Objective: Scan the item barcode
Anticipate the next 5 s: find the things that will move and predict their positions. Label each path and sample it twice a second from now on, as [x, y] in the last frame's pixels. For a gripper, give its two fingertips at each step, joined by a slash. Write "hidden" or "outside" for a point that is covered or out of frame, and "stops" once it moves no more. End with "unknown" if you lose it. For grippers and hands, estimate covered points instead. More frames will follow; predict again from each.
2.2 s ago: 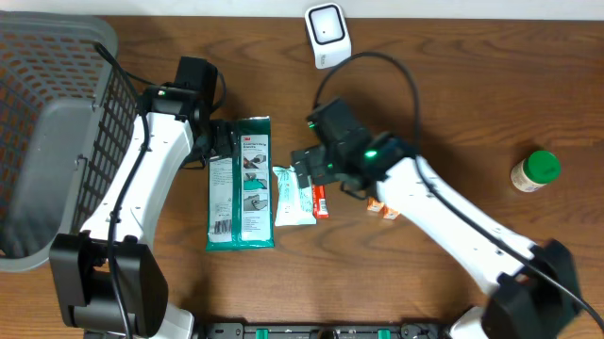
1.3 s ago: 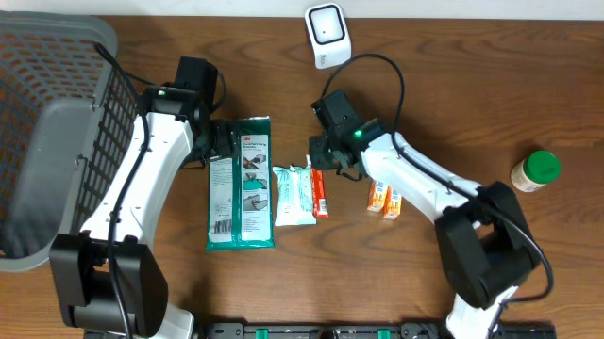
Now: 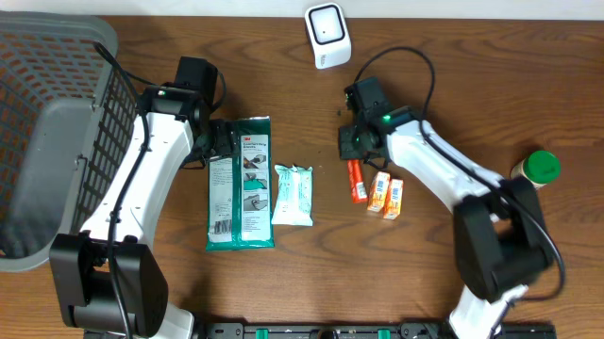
red stick sachet: [354, 170] [349, 165] [344, 159] [338, 156] [329, 160] [329, 162] [328, 164] [330, 161] [335, 154] stops
robot's right gripper: [352, 146]/[352, 146] [353, 131]/[353, 131] [334, 126]/[334, 126] [321, 140]/[322, 139] [296, 153]/[318, 145] [326, 132]/[344, 128] [325, 173]/[325, 173] [334, 187]/[334, 187] [356, 152]/[357, 152] [348, 157]/[348, 157] [350, 167]/[350, 167]

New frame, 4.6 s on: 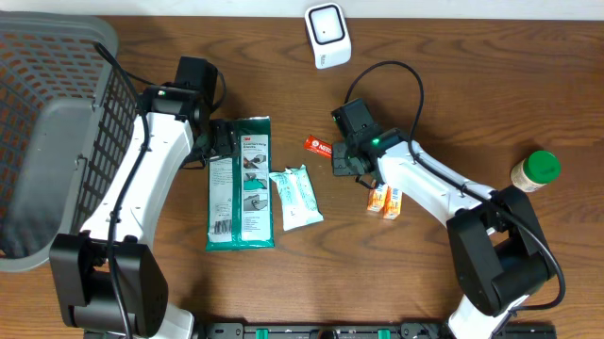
red stick sachet: [335, 154] [336, 149] [334, 141] [334, 139] [334, 139] [335, 139] [336, 140] [336, 140] hidden [343, 79] [336, 49]
robot's right gripper: [347, 160]/[347, 160] [353, 163]/[353, 163] [355, 133]/[361, 134] [351, 111]/[369, 115] [305, 133]/[342, 153] [330, 138]/[343, 146] [334, 141]/[349, 148] [327, 149]/[346, 156] [339, 156]/[339, 156] [356, 93]/[356, 93] [351, 53]/[351, 53]

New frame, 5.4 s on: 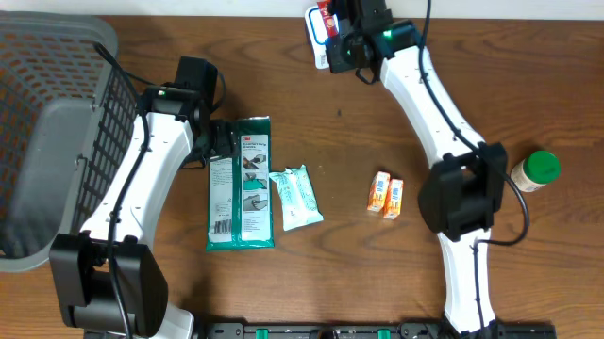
red stick sachet: [330, 25] [340, 43] [382, 66] [428, 111] [451, 143] [455, 148] [458, 148] [476, 147] [487, 147] stops
robot's right gripper: [337, 51]/[337, 51] [333, 54]/[333, 54] [385, 81]/[385, 81] [435, 135]/[435, 135] [454, 151]/[498, 145] [422, 143]/[451, 144] [423, 143]/[430, 143] [467, 156]/[481, 158] [423, 149]/[446, 156] [356, 130]/[382, 132] [268, 169]/[296, 158]

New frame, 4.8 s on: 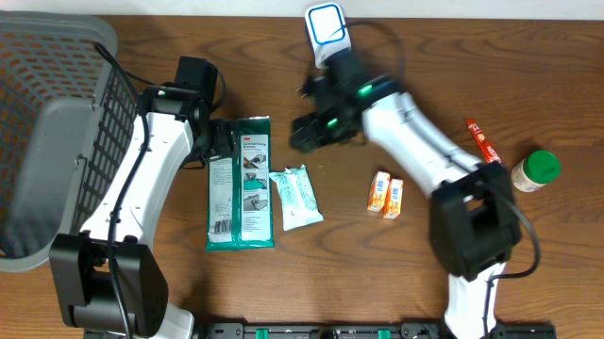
small mint-green wipes packet: [297, 198] [297, 198] [297, 198] [292, 202] [285, 208] [283, 210] [277, 215] [283, 198] [268, 178] [268, 190] [267, 190]
large green 3M package: [240, 184] [240, 184] [240, 184] [240, 184] [231, 186] [230, 187] [223, 187] stops
robot's right gripper: [290, 145]/[320, 135] [271, 177]/[297, 165] [295, 148]/[324, 139] [276, 189]/[295, 183] [281, 185]/[299, 181] [273, 197]/[297, 192] [274, 205]/[279, 203] [292, 174]/[292, 174] [266, 172]/[266, 172] [258, 186]/[278, 179] [256, 193]/[276, 188]

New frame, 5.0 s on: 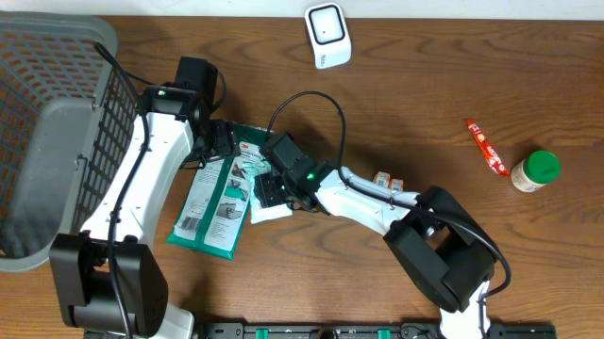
small mint-green wipes packet: [267, 190] [291, 178] [318, 160] [362, 114] [391, 51] [353, 31] [314, 11] [308, 10] [310, 14] [311, 17] hidden
robot's right gripper: [256, 193]/[276, 188] [276, 181]/[276, 181] [324, 155]/[324, 155] [375, 123]/[375, 123] [398, 49]/[398, 49] [309, 37]/[309, 37] [305, 2]/[305, 2] [316, 6]/[316, 6] [317, 16]/[317, 16] [316, 18]/[316, 18] outside

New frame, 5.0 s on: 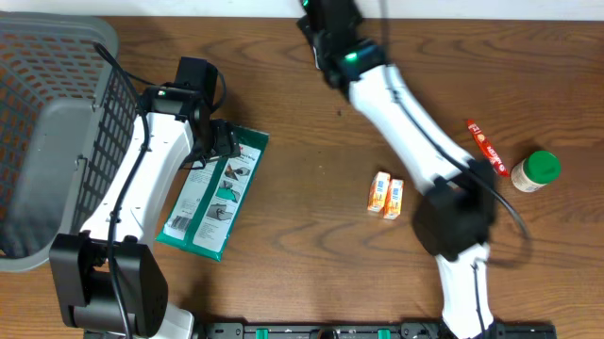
small mint-green wipes packet: hidden [401, 105] [442, 148] [455, 150] [468, 152] [478, 153] stops
small orange box: [378, 191] [378, 191] [378, 191] [378, 191] [378, 191] [378, 191] [378, 191] [378, 191] [378, 192] [376, 194] [369, 200]
robot's right gripper: outside [403, 100]/[403, 100] [448, 147]/[448, 147] [479, 153]/[509, 151] [435, 114]/[475, 113] [364, 125]/[396, 127] [349, 154]/[387, 152] [363, 171]/[394, 171] [366, 169]/[387, 170] [362, 172]/[383, 172] [348, 178]/[369, 178]

